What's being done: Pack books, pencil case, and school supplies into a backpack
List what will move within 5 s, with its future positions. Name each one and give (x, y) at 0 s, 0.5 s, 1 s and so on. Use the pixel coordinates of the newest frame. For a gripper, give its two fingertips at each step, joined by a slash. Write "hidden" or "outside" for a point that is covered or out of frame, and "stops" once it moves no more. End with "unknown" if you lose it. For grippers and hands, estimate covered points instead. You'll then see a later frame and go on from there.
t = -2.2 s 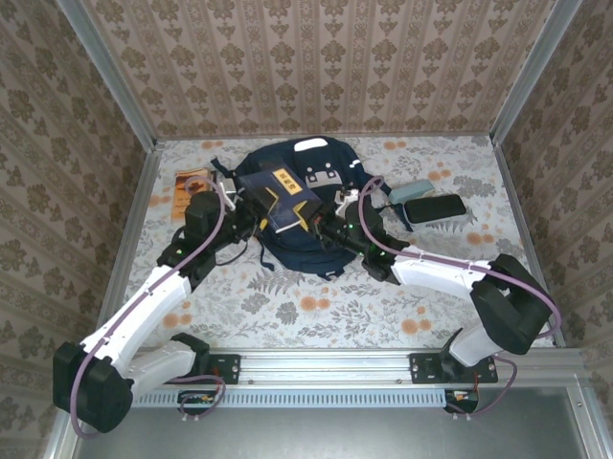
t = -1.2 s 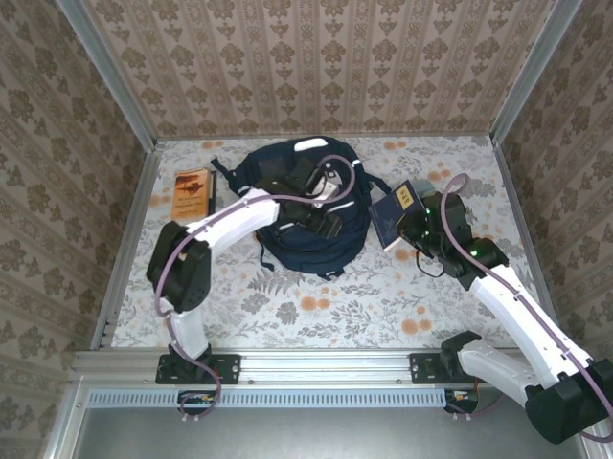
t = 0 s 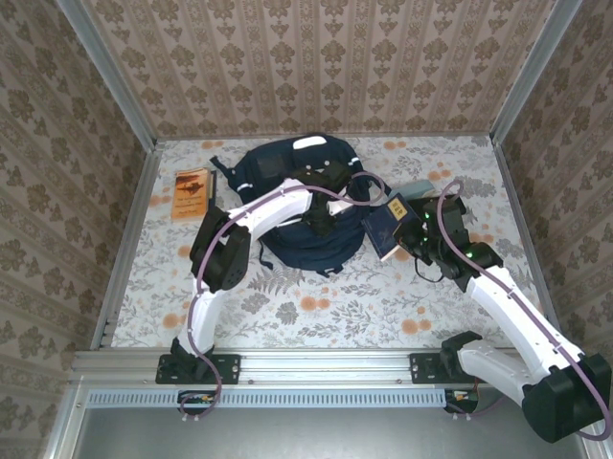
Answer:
navy book with yellow label: (392, 227) (393, 225) (393, 224) (364, 221) (332, 207) (323, 200) (322, 201) (321, 202) hidden hidden hidden
left gripper: (327, 229)/(322, 233) (326, 211)/(321, 215) (326, 195)/(321, 198) (326, 191)/(321, 194) (324, 189)/(319, 191) (323, 186)/(318, 189) (322, 185)/(317, 187) (324, 184)/(316, 190) (294, 180)/(287, 190) (223, 173)/(222, 182) (190, 179)/(188, 184)
right gripper: (395, 232)/(397, 239) (397, 232)/(399, 239) (398, 233)/(400, 239) (373, 228)/(376, 235) (336, 213)/(339, 220) (324, 206)/(328, 216) (327, 204)/(333, 219) (342, 210)/(349, 226) (365, 219)/(371, 232) (366, 219)/(371, 232) (361, 221)/(366, 235)

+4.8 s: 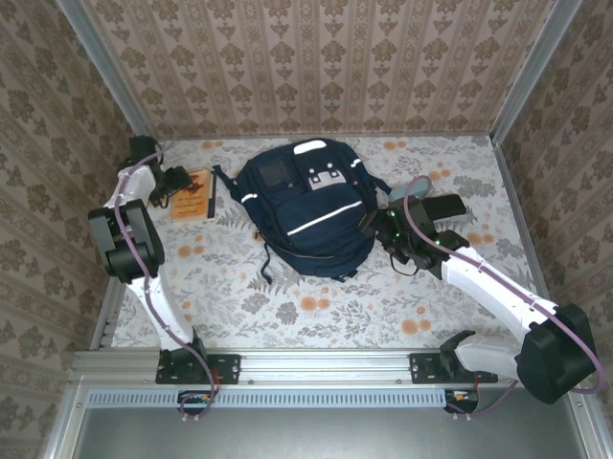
orange paperback book: (192, 194) (194, 195) (211, 205) (233, 228) (249, 249) (251, 253) (249, 254) (249, 254) (248, 253) (249, 253) (250, 249)
navy book with yellow label: (195, 195) (197, 196) (209, 205) (229, 226) (242, 245) (245, 249) (244, 248) stops
left gripper: (189, 177)/(188, 182) (191, 183)/(189, 188) (210, 198)/(207, 203) (234, 223)/(232, 229) (248, 247)/(245, 253) (254, 259)/(252, 266) (254, 264)/(241, 284) (252, 266)/(237, 290) (250, 267)/(236, 292) (253, 267)/(239, 292) (256, 259)/(243, 283)
right gripper: (361, 221)/(367, 234) (360, 222)/(365, 235) (364, 227)/(370, 240) (363, 234)/(368, 248) (348, 238)/(350, 252) (295, 243)/(296, 259) (271, 252)/(274, 266) stops

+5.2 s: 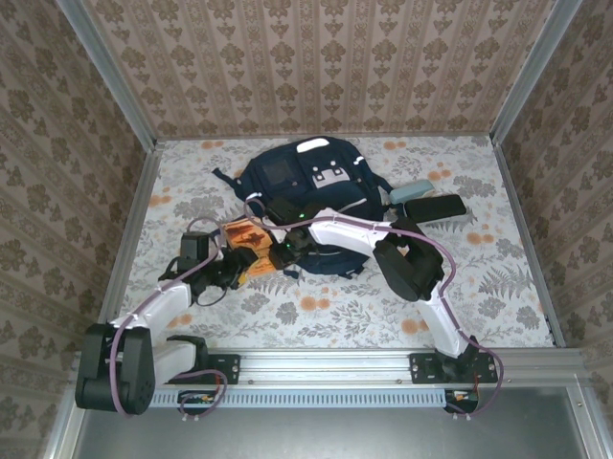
orange paperback book: (251, 247) (251, 245) (268, 218) (284, 191) (301, 164) (306, 156) (308, 164) (353, 186) (398, 215) (409, 226) (411, 228)
left gripper: (257, 256)/(244, 279) (251, 259)/(246, 270) (269, 233)/(264, 243) (286, 207)/(283, 217) (304, 181)/(301, 190) (307, 172)/(305, 185) (308, 175)/(299, 203) (309, 194)/(309, 210) (346, 210)/(341, 226) (361, 227)/(350, 239) (357, 234)/(348, 241)
right gripper: (271, 254)/(277, 267) (271, 254)/(277, 267) (287, 231)/(292, 248) (303, 208)/(307, 230) (319, 185)/(322, 211) (315, 173)/(317, 198) (316, 177)/(318, 190) (357, 200)/(360, 208) (396, 225)/(399, 231) (406, 233)/(409, 240) (408, 235)/(411, 242)

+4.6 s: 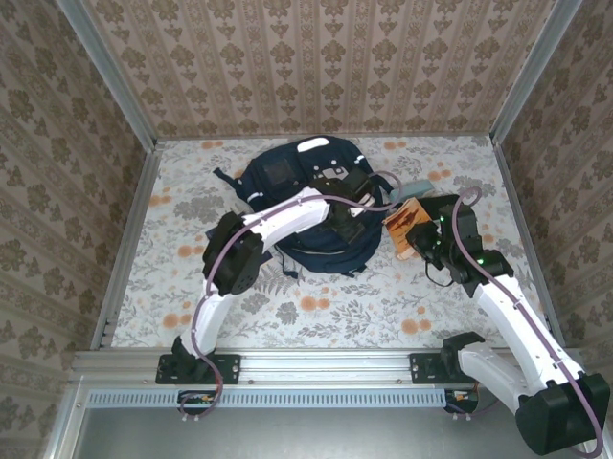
orange paperback book: (410, 228) (411, 228) (413, 229) (393, 227) (361, 220) (334, 210) (324, 204) (322, 203) (319, 196) hidden hidden
left gripper: (363, 230)/(351, 242) (356, 234)/(347, 240) (347, 217)/(341, 222) (342, 202)/(336, 206) (338, 197)/(333, 201) (335, 194)/(329, 198) (332, 193)/(326, 197) (330, 192)/(325, 196) (329, 190)/(322, 194) (329, 186)/(320, 194) (293, 194)/(287, 204)
right gripper: (407, 234)/(410, 241) (408, 235)/(411, 242) (410, 238)/(413, 245) (397, 237)/(400, 243) (366, 229)/(369, 235) (340, 216)/(343, 223) (332, 208)/(338, 221) (329, 208)/(336, 227) (326, 208)/(331, 220) (342, 217)/(351, 230) (363, 225)/(367, 239)

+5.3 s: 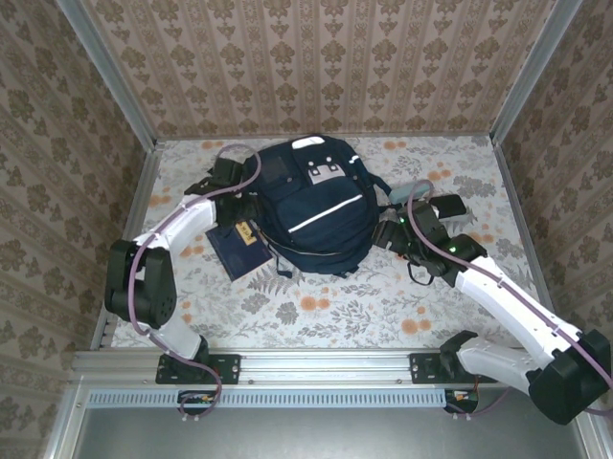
navy book with yellow label: (239, 248) (241, 255) (242, 262) (250, 296) (250, 296) (250, 296) (253, 296) (259, 296) (263, 291) (268, 287) (265, 279)
left gripper: (257, 204)/(255, 214) (258, 223)/(255, 232) (259, 243)/(256, 250) (266, 280)/(263, 288) (244, 264)/(244, 273) (241, 278)/(236, 291) (245, 283)/(230, 301) (249, 286)/(233, 305) (253, 282)/(238, 301) (257, 279)/(244, 297) (252, 273)/(248, 281)
right gripper: (378, 229)/(375, 243) (369, 230)/(367, 245) (360, 232)/(358, 248) (334, 250)/(334, 265) (303, 275)/(304, 292) (267, 287)/(270, 301) (268, 290)/(272, 304) (273, 290)/(277, 306) (275, 288)/(278, 303) (276, 285)/(279, 300) (277, 282)/(280, 299)

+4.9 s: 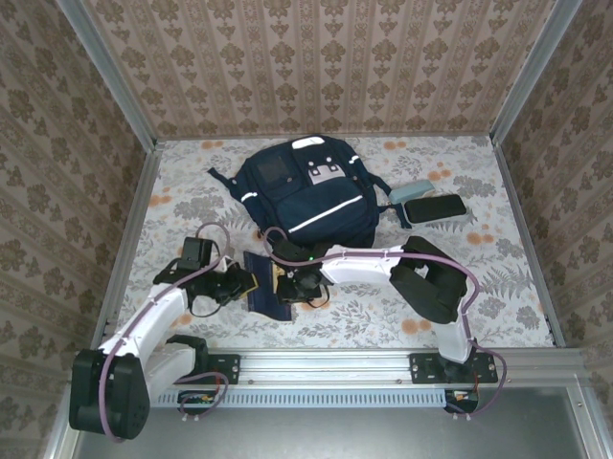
navy book with yellow label: (268, 287) (267, 246) (291, 204) (296, 179) (302, 180) (308, 187) (321, 188) (353, 200) (399, 226) (417, 240) (417, 244)
left gripper: (255, 280)/(250, 290) (257, 244)/(255, 249) (282, 205)/(278, 211) (288, 184)/(284, 190) (294, 184)/(289, 192) (299, 191)/(293, 201) (302, 187)/(291, 210) (314, 195)/(300, 221) (344, 220)/(333, 237) (356, 230)/(343, 242) (354, 234)/(343, 242)
right gripper: (278, 284)/(281, 300) (287, 265)/(294, 284) (314, 230)/(329, 252) (314, 201)/(319, 227) (318, 189)/(321, 218) (331, 196)/(334, 213) (337, 199)/(340, 208) (360, 210)/(363, 217) (400, 236)/(403, 243) (416, 250)/(419, 257) (416, 253)/(419, 260)

